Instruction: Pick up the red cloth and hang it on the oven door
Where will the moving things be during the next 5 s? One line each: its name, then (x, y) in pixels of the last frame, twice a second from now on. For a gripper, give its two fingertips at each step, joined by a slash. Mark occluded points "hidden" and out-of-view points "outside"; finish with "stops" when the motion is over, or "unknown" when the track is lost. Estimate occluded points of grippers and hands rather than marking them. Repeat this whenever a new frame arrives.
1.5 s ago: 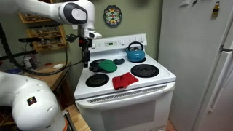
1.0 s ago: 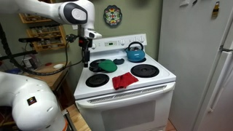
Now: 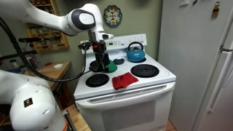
red cloth: (124, 81) (124, 81) (124, 81) (124, 81) (124, 81) (124, 81) (124, 81) (124, 81) (125, 80) (124, 78) (117, 78)
gripper: (107, 71)/(102, 69) (111, 72)/(104, 70) (122, 72)/(112, 70) (120, 75)/(108, 72) (121, 78)/(109, 76) (124, 78)/(113, 77) (121, 79)/(117, 78) (119, 78)/(119, 78) (120, 76)/(120, 76) (117, 71)/(117, 71) (111, 65)/(111, 65)

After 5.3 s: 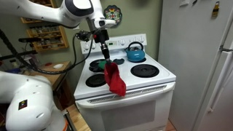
red cloth: (115, 79) (112, 82) (111, 83) (109, 84) (108, 85) (108, 85) (109, 86) (109, 86) (109, 86) (107, 87) (104, 87)
gripper: (110, 65)/(110, 65) (107, 69)/(107, 68) (106, 69)/(106, 69) (103, 70)/(104, 70) (101, 72)/(102, 71) (101, 72)/(102, 72) (101, 72)/(102, 72) (102, 76)/(103, 76) (100, 73)/(100, 73) (96, 73)/(97, 73) (94, 72)/(95, 72)

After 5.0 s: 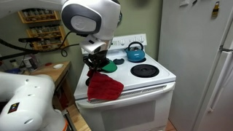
red cloth: (104, 87) (105, 90) (106, 93) (106, 93) (105, 94) (108, 95) (110, 94) (114, 90) (119, 86) (121, 87) (123, 87)
gripper: (94, 72)/(95, 72) (94, 78)/(94, 78) (95, 83)/(95, 83) (95, 83)/(96, 83) (99, 82)/(99, 83) (103, 82)/(104, 82) (107, 80)/(107, 80) (114, 76)/(114, 76) (119, 70)/(120, 69) (122, 67)/(122, 67) (122, 72)/(123, 72)

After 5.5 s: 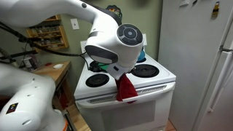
red cloth: (126, 88) (125, 92) (125, 95) (125, 98) (124, 99) (123, 101) (122, 103) (122, 105) stops
gripper: (123, 75)/(123, 75) (123, 75)/(123, 75) (122, 79)/(123, 79) (122, 82)/(122, 82) (122, 83)/(122, 83) (123, 94)/(123, 94) (129, 104)/(129, 104) (132, 112)/(132, 112) (133, 113)/(133, 113) (131, 112)/(134, 113) (127, 113)/(139, 116)

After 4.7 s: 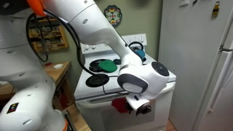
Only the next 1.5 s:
gripper: (129, 113)/(136, 114) (127, 111)/(141, 114) (124, 103)/(139, 106) (120, 96)/(135, 97)

